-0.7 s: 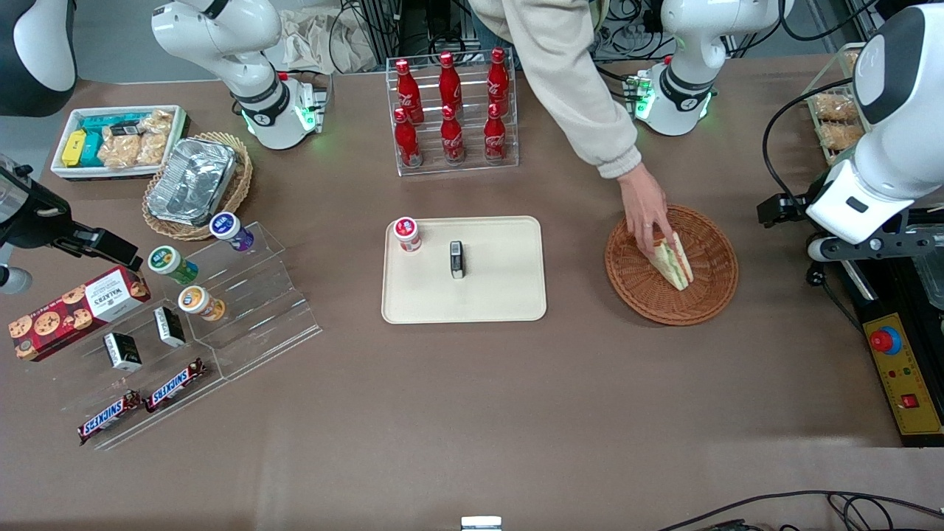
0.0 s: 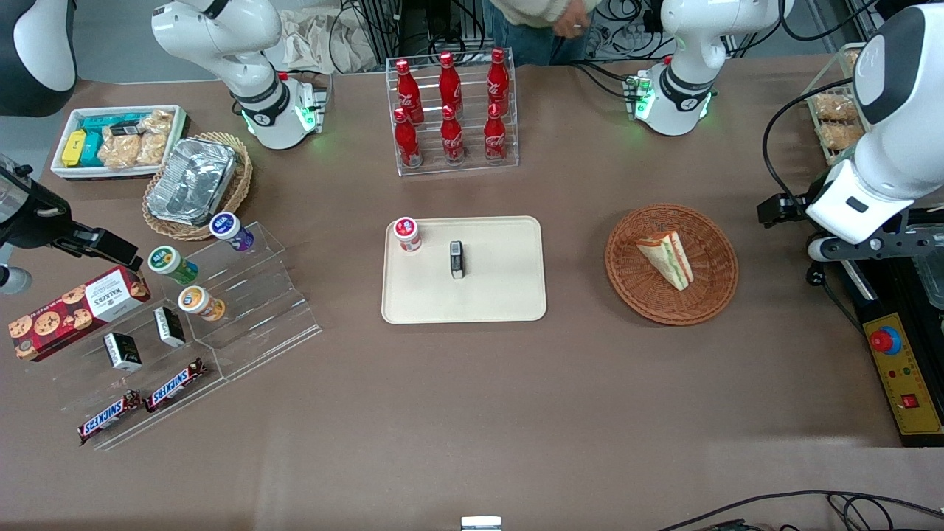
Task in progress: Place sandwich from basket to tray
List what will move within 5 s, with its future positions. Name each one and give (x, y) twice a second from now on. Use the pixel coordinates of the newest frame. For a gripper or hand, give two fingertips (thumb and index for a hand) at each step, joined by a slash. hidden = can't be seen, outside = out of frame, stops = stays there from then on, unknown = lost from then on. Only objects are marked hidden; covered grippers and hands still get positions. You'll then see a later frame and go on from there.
wrapped triangular sandwich: (667, 260) (667, 260) (667, 260) (667, 260) (667, 260) (667, 260) (667, 260) (667, 260) (673, 258) (685, 254) (711, 242)
human hand: (583, 24)/(574, 35) (519, 21)/(511, 31) (455, 18)/(448, 27) outside outside outside outside outside outside outside (418, 19)/(412, 26)
gripper: (768, 223)/(827, 218) (765, 224)/(824, 219) (746, 226)/(800, 222) (734, 233)/(782, 227) (715, 229)/(758, 220) (687, 244)/(721, 222) (664, 255)/(694, 232) (654, 257)/(682, 236) (661, 252)/(671, 246) (686, 242)/(692, 239) (708, 228)/(715, 225)

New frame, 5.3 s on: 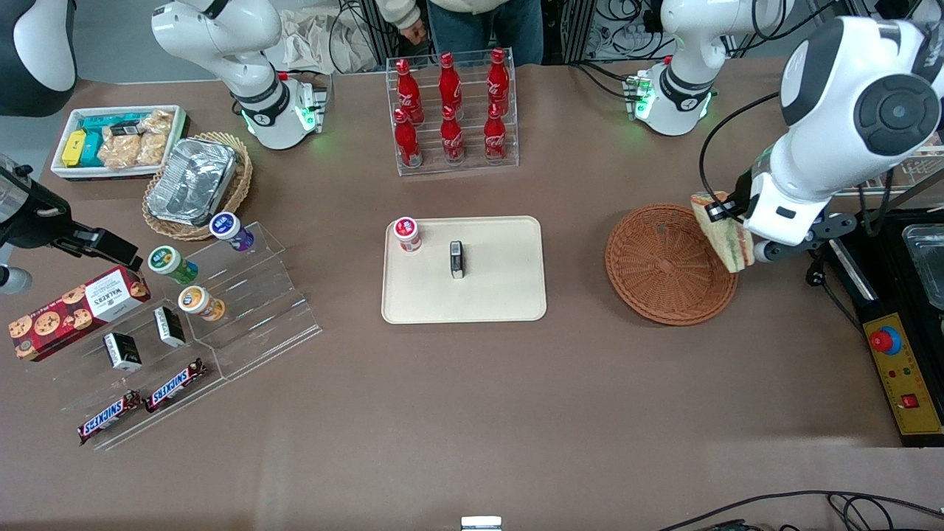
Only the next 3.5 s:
wrapped triangular sandwich: (724, 232) (691, 243) (619, 252) (549, 270) (533, 277) (529, 282) stops
human hand: (423, 35)/(417, 44) (467, 38)/(460, 49) (485, 11)/(479, 20) outside outside outside outside outside
gripper: (722, 216)/(730, 213) (687, 218)/(695, 215) (613, 224)/(621, 223) (539, 249)/(546, 249) (510, 257)/(517, 257) (525, 265)/(532, 264) (536, 269)/(573, 263) (628, 249)/(678, 245)

